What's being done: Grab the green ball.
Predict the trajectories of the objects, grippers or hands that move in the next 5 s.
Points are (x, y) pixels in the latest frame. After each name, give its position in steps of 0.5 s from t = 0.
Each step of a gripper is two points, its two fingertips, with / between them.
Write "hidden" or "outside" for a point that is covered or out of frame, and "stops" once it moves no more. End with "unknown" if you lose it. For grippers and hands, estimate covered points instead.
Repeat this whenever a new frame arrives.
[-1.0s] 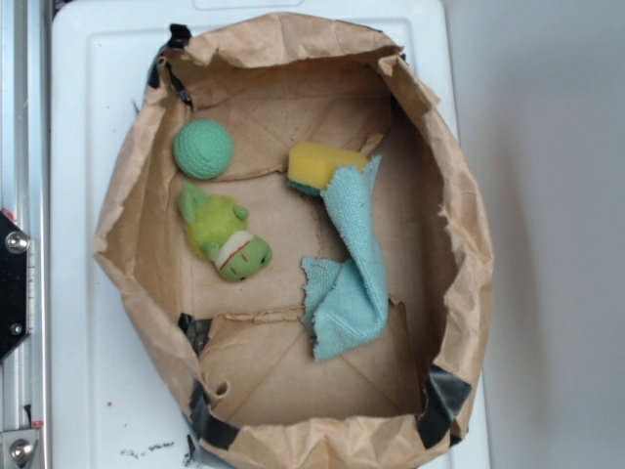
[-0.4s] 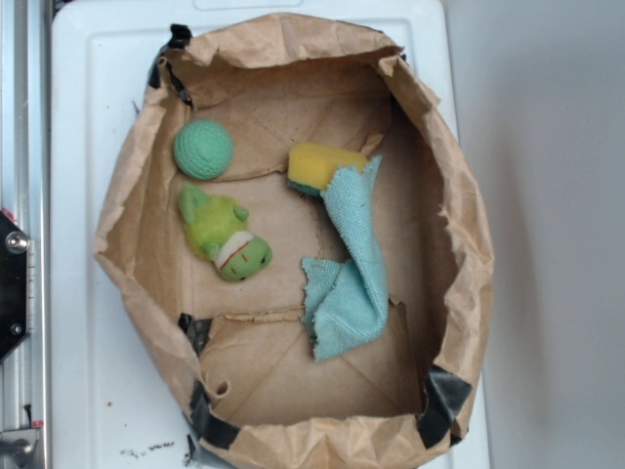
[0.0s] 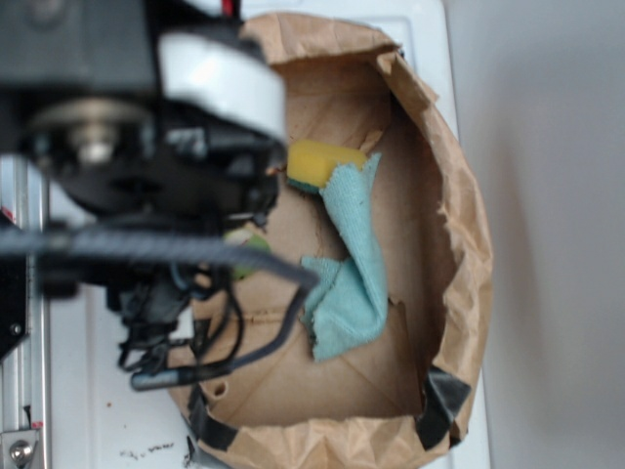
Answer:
green textured ball: hidden (203, 149) (203, 149) (203, 149) (203, 149) hidden (206, 150) (207, 151) (210, 154) hidden (233, 157)
black robot gripper: (176, 225)/(260, 217) (229, 139)/(312, 150) (225, 142)/(303, 161) (220, 145)/(291, 167) (219, 146)/(288, 168) (196, 135)/(264, 163) (176, 125)/(244, 154) (175, 129)/(241, 158) (181, 140)/(241, 166) (187, 141)/(239, 163) (205, 138)/(263, 154)

